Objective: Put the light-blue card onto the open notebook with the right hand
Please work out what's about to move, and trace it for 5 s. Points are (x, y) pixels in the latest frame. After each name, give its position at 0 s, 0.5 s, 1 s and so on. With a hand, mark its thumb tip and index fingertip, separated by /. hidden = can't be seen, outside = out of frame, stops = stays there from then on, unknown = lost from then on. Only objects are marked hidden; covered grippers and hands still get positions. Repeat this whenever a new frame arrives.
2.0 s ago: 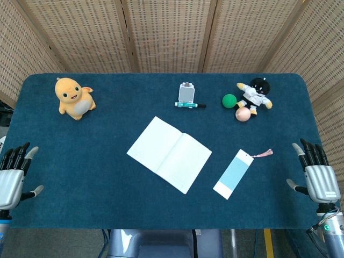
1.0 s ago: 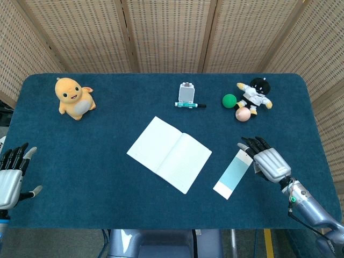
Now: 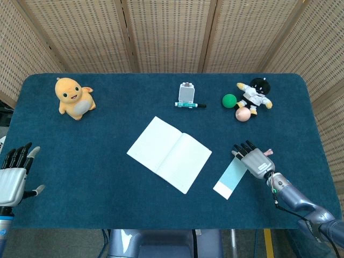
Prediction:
light-blue card with pink tassel: (234, 174) (234, 174) (237, 174) (247, 175) (252, 177) (254, 183) (255, 186) stops
left robot hand: (44, 186)/(39, 147) (45, 186)/(40, 147) (45, 187)/(41, 149) (46, 188)/(43, 150) (47, 189)/(44, 150) (48, 189)/(46, 150) (50, 189)/(48, 151) stops
right robot hand: (248, 168)/(232, 152) (248, 168)/(233, 154) (253, 169)/(240, 155) (266, 174)/(254, 159) (273, 180)/(263, 164) (275, 184)/(265, 168) (272, 188)/(255, 159) (264, 192)/(250, 166) (259, 196)/(247, 170) (258, 197)/(248, 173) (258, 197)/(247, 173)

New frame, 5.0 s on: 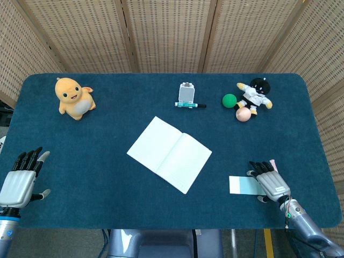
light-blue card with pink tassel: (255, 186) (255, 186) (255, 187) (255, 188) (255, 187) (241, 164) (200, 147) (178, 139) (171, 140) (168, 142) (159, 147)
left robot hand: (50, 190)/(49, 152) (51, 190)/(49, 152) (51, 190)/(49, 152) (51, 190)/(50, 152) (50, 190)/(49, 152) (48, 188)/(46, 149) (44, 184)/(39, 145) (41, 180)/(35, 142) stops
right robot hand: (258, 197)/(247, 173) (257, 197)/(247, 174) (257, 197)/(248, 177) (256, 198)/(248, 177) (256, 196)/(248, 176) (242, 174)/(233, 154) (203, 157)/(187, 139) (177, 148)/(161, 133) (166, 152)/(153, 139) (164, 154)/(150, 143) (163, 156)/(146, 143)

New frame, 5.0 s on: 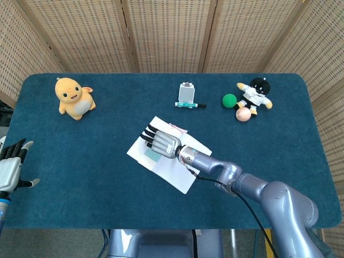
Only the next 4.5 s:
left robot hand: (39, 180)/(33, 141) (41, 181)/(35, 142) (42, 181)/(37, 143) (42, 181)/(37, 143) (42, 181)/(37, 143) (43, 181)/(39, 143) stops
right robot hand: (162, 156)/(146, 144) (173, 152)/(154, 137) (177, 150)/(159, 136) (176, 151)/(161, 137) (176, 151)/(162, 138) (179, 153)/(166, 138) (179, 155)/(167, 140) (177, 156)/(166, 141) (177, 155)/(165, 139) (179, 151)/(163, 131)

